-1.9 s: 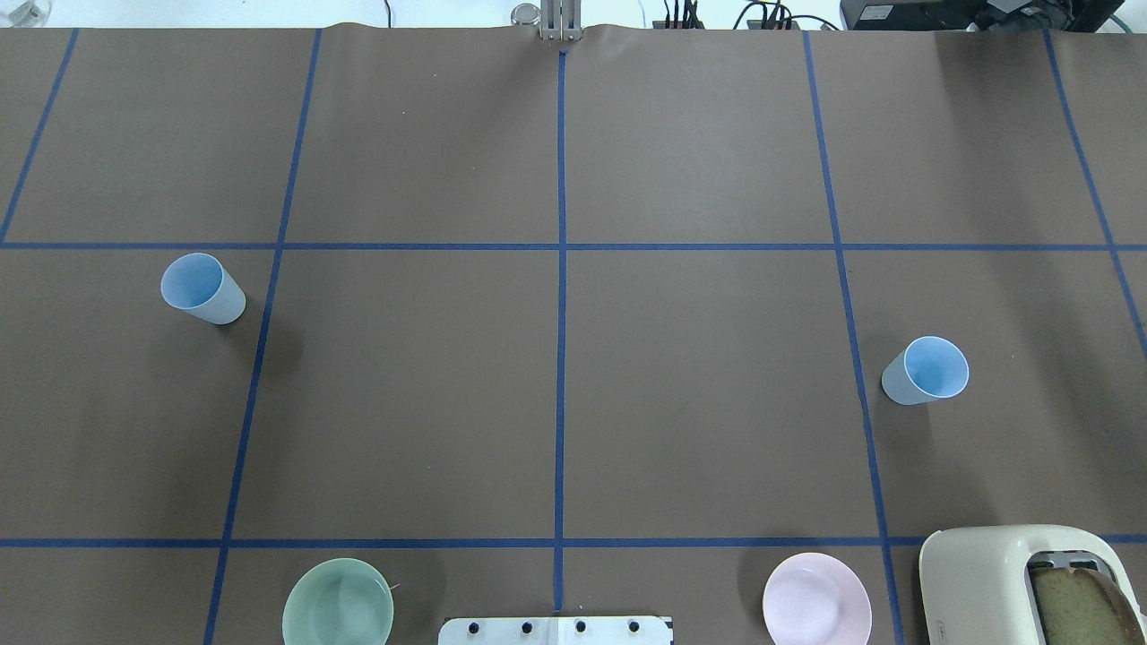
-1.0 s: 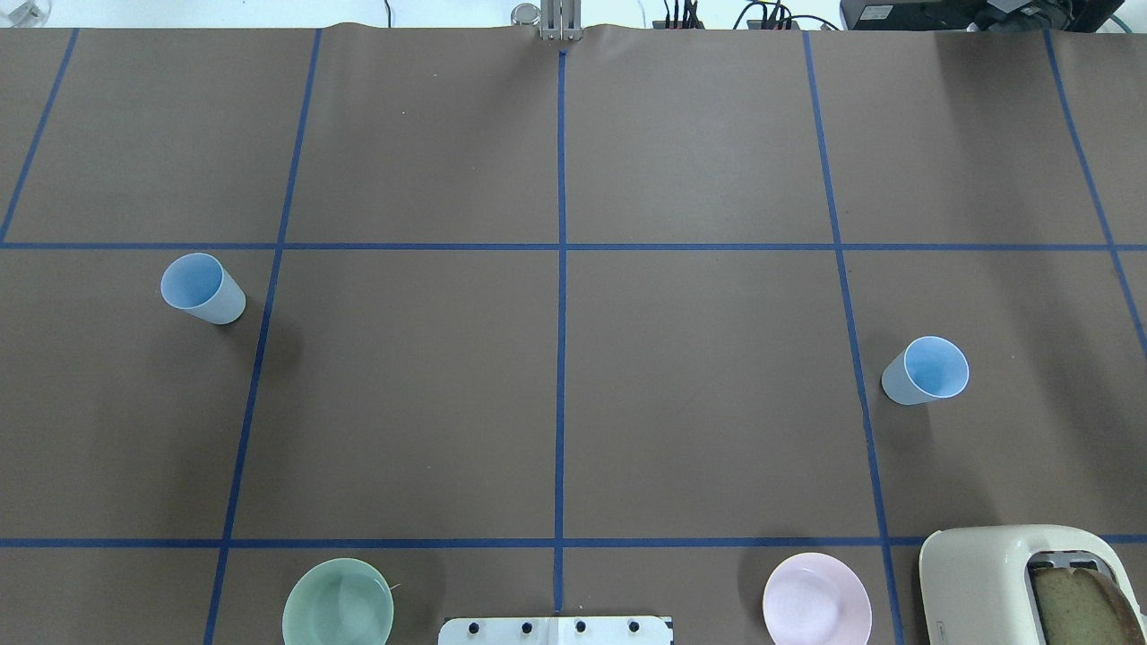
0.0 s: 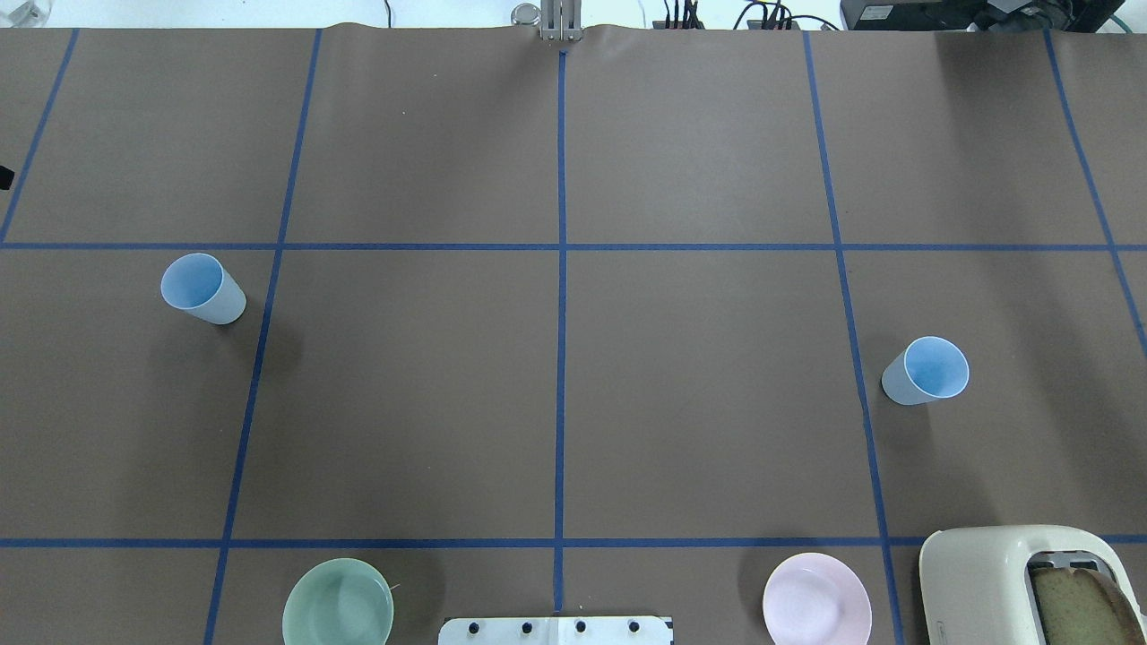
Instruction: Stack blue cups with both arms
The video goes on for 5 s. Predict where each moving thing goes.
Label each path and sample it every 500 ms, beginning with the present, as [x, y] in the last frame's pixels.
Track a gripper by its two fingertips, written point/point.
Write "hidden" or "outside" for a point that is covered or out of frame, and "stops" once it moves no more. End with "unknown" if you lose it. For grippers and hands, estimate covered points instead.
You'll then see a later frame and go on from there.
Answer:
light blue cup: [203, 288] [203, 288] [203, 288] [203, 288] [203, 288] [203, 288] [213, 283] [236, 269] [259, 256] [316, 226] [387, 221]
robot's left gripper: outside/[9, 184] [54, 199]/[122, 207] [111, 221]/[176, 229] [134, 252]/[197, 258] [132, 261]/[195, 269] [139, 271]/[197, 279] [152, 275]/[190, 281] [176, 278]/[178, 278] [212, 260]/[214, 260] [282, 215]/[284, 215] [362, 217]/[364, 217]
robot's right gripper: outside outside outside outside outside outside outside outside outside [1103, 204]/outside [1020, 252]/[1085, 246]

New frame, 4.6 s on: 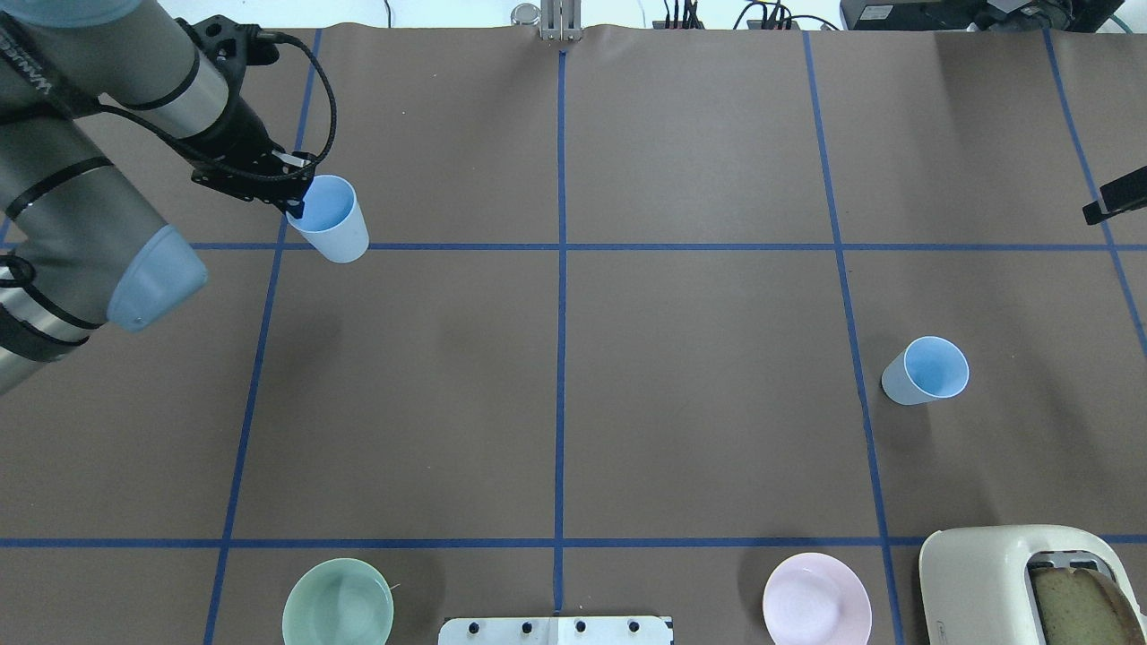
light blue cup: [330, 219] [401, 222] [440, 221] [459, 223] [459, 225] [459, 227] [460, 230] [464, 234] [469, 238] [476, 245] [505, 278]
light blue cup: [925, 371] [925, 371] [925, 371] [925, 371] [925, 371] [925, 371] [924, 369] [919, 357] [915, 344] [909, 329] [896, 281]
robot's left gripper: [297, 213]/[299, 213] [372, 217]/[374, 217] [413, 216]/[415, 216] [425, 219]/[427, 219] [425, 223]/[427, 223] [424, 223]/[427, 223] [425, 224]/[427, 224] [425, 225]/[427, 224] [425, 227]/[427, 226] [447, 241]/[449, 241] [502, 294]/[504, 294]
robot's right gripper: [1090, 215]/outside [1005, 259]/[1070, 252] [969, 307]/[1033, 302] [940, 343]/[1004, 336] [933, 366]/[998, 356] [932, 370]/[997, 359] [927, 369]/[991, 358] [927, 368]/[981, 359] [945, 364]/[946, 363] [934, 323]/[936, 322] [909, 232]/[911, 232]

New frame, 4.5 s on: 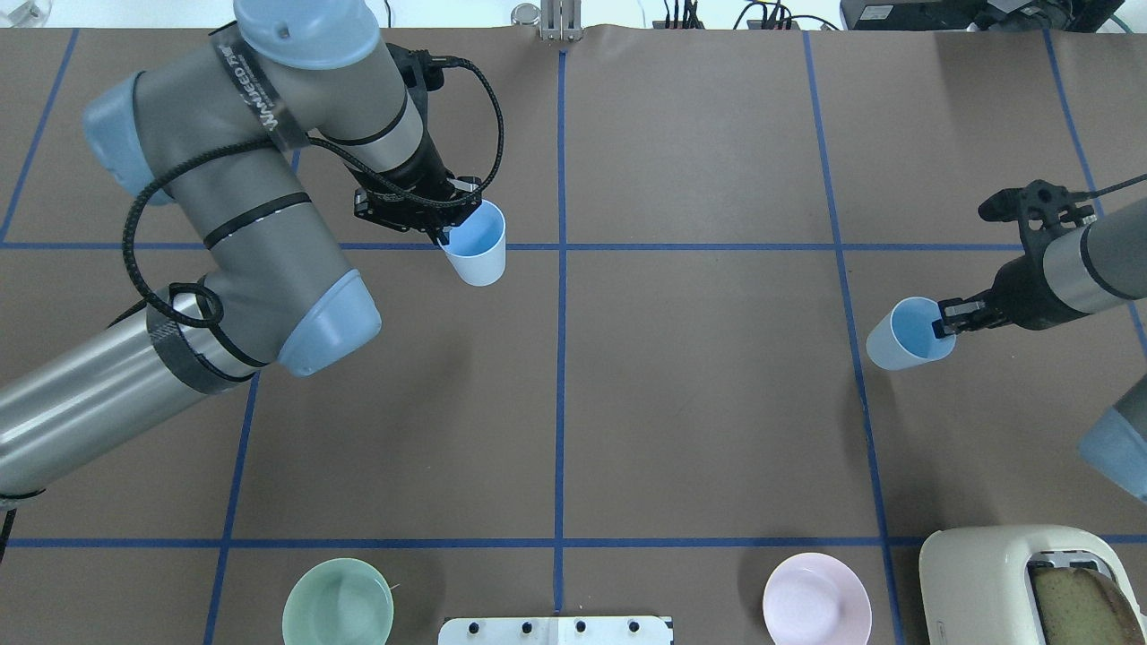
light blue cup: [473, 242] [503, 275] [532, 309] [556, 335] stops
light blue cup: [910, 333] [898, 286] [885, 238] [875, 201] [875, 199] [830, 187] [715, 220] [606, 264] [553, 280] [552, 288] [550, 297]
robot's left gripper: [442, 238]/[444, 238] [498, 290]/[500, 290] [523, 324]/[525, 324] [525, 330]/[527, 330] [521, 329]/[539, 327] [452, 282]/[520, 276] [238, 184]/[311, 193] [87, 152]/[157, 173] outside/[57, 158] outside outside
robot's right gripper: [935, 330]/[937, 330] [911, 238]/[913, 238] [906, 205]/[908, 205] [905, 200]/[907, 200] [905, 199]/[907, 199] [874, 182]/[876, 183] [743, 225]/[745, 226] [636, 274]/[638, 275] [585, 284]/[587, 284] [580, 296]/[582, 296] [577, 303]/[579, 303]

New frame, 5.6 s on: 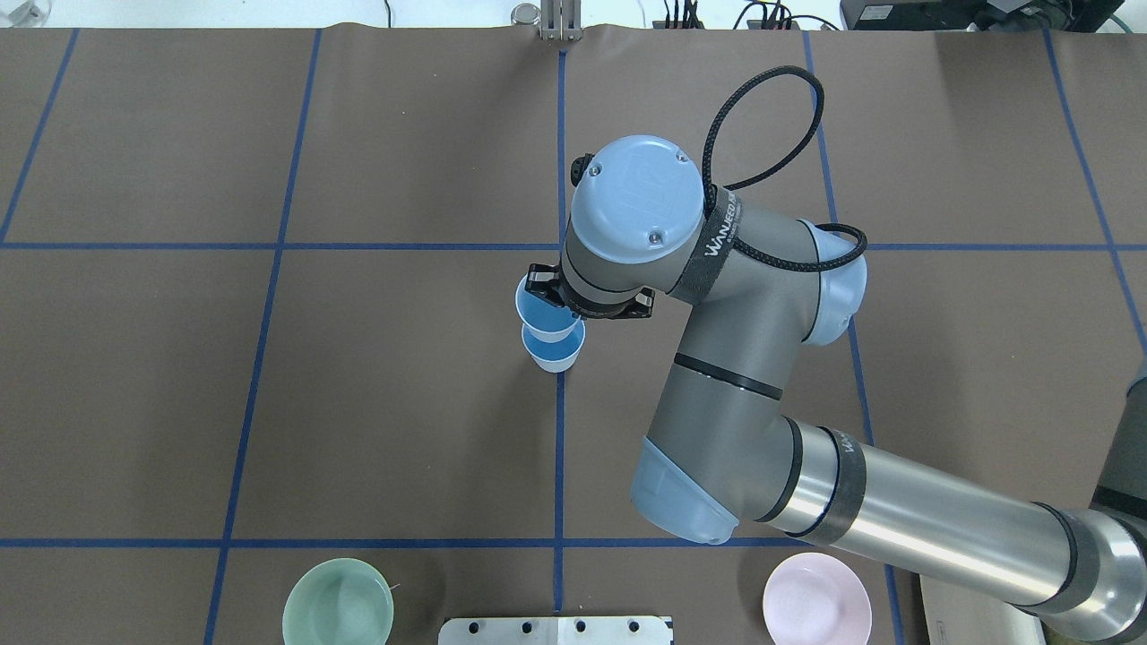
light blue cup: [548, 306] [552, 321] [550, 323] [554, 331] stops
robot's right gripper: [579, 311]/[581, 312] [581, 323]/[583, 324] [581, 326]/[583, 326] [570, 323]/[594, 328] [559, 293]/[631, 306] [702, 180]/[777, 183] [940, 136]/[1013, 124] [1083, 168]/outside [1105, 184]/outside [1109, 177]/outside outside

